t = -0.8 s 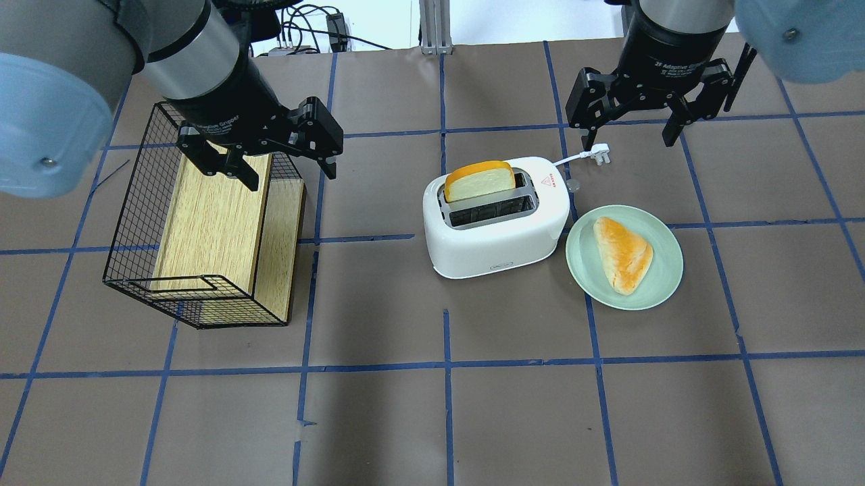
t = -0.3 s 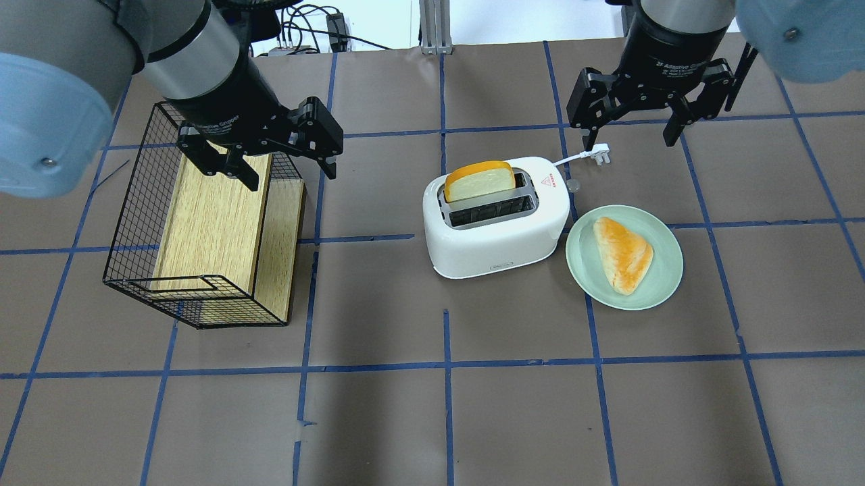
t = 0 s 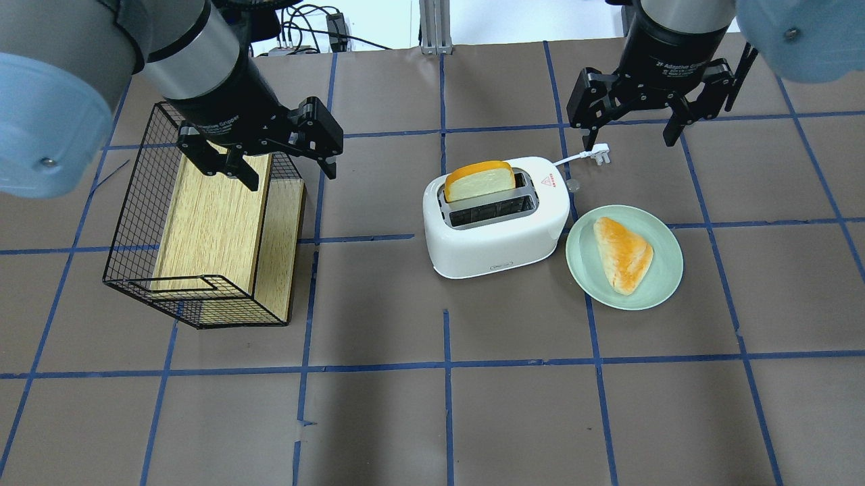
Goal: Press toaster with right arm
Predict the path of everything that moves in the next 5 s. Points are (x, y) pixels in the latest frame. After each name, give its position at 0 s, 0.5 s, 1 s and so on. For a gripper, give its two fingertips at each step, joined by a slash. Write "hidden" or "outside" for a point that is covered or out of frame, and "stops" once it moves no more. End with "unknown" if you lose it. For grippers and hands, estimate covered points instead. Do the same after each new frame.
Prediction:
right gripper: (587, 147)/(669, 143) (580, 131)/(656, 121) (573, 117)/(641, 100) (570, 125)/(607, 112) (571, 132)/(579, 127) (576, 134)/(583, 134) (577, 148)/(586, 146) (578, 162)/(589, 159) (582, 172)/(597, 173) (581, 183)/(596, 184) (580, 188)/(595, 190)

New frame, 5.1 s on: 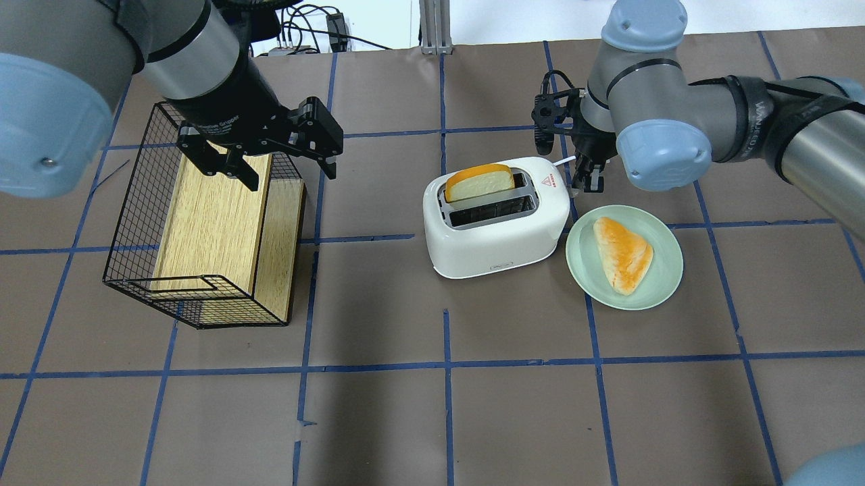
right gripper: (580, 189)/(595, 192) (578, 194)/(593, 196) (578, 196)/(593, 199) (577, 200)/(592, 203) (580, 196)/(595, 198) (591, 160)/(607, 160) (602, 132)/(616, 131) (611, 124)/(623, 125) (610, 130)/(645, 123) (600, 132)/(670, 123) (598, 132)/(667, 122)

